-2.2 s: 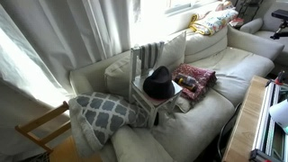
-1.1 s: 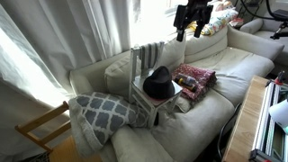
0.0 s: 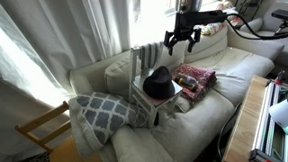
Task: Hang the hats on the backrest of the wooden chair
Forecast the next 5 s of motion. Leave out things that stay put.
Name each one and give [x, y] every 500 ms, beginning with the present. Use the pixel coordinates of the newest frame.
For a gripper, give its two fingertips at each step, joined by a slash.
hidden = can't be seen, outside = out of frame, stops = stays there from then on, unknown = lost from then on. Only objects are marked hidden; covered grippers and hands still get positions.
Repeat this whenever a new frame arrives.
black hat: [159, 83] [159, 83] [159, 83] [158, 84] [158, 84] [157, 83] [159, 81] [162, 75] [152, 66] [147, 59] [141, 52]
gripper: [188, 52]/[171, 55] [180, 65]/[166, 66] [173, 75]/[163, 75] [169, 77]/[163, 77] [169, 77]/[163, 77] [166, 77]/[166, 77] [166, 73]/[165, 73] [164, 62]/[163, 62] [158, 52]/[157, 52] [148, 38]/[147, 37] [135, 23]/[134, 23]

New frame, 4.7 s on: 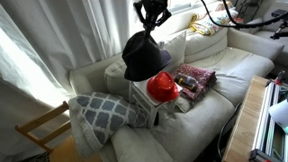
black hat: [145, 57] [139, 50] [132, 44] [131, 46] [134, 52] [136, 59] stops
gripper: [147, 37]/[146, 37] [130, 18]/[129, 18] [126, 27]/[125, 27] [133, 39]/[132, 39] [140, 50]/[137, 50] [148, 42]/[136, 44] [172, 28]/[156, 33] [172, 29]/[155, 34] [175, 47]/[162, 52] [178, 62]/[170, 67] [176, 66]/[167, 70]

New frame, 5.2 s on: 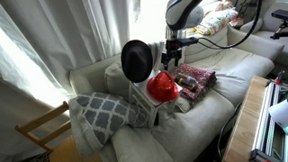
shiny red hat: [162, 87] [162, 87] [163, 86] [165, 85] [166, 84] [174, 77] [181, 68] [183, 65] [182, 56] [181, 41] [172, 39]
gripper: [176, 66]/[167, 70] [177, 72]/[169, 75] [175, 73]/[165, 75] [171, 76]/[167, 77] [170, 75]/[169, 75] [176, 65]/[176, 65] [184, 53]/[184, 54] [184, 54]/[184, 54] [185, 45]/[185, 45] [185, 29]/[185, 29] [175, 27]/[175, 27]

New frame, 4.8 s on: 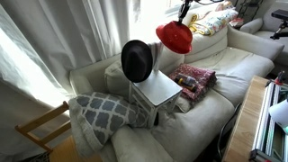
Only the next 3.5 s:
shiny red hat: [175, 37] [168, 42] [163, 48] [161, 51] stops
gripper: [179, 26]/[180, 26] [170, 33]/[170, 33] [165, 37]/[165, 37] [164, 38]/[165, 39] [164, 29]/[166, 30] [166, 8]/[165, 10] outside outside

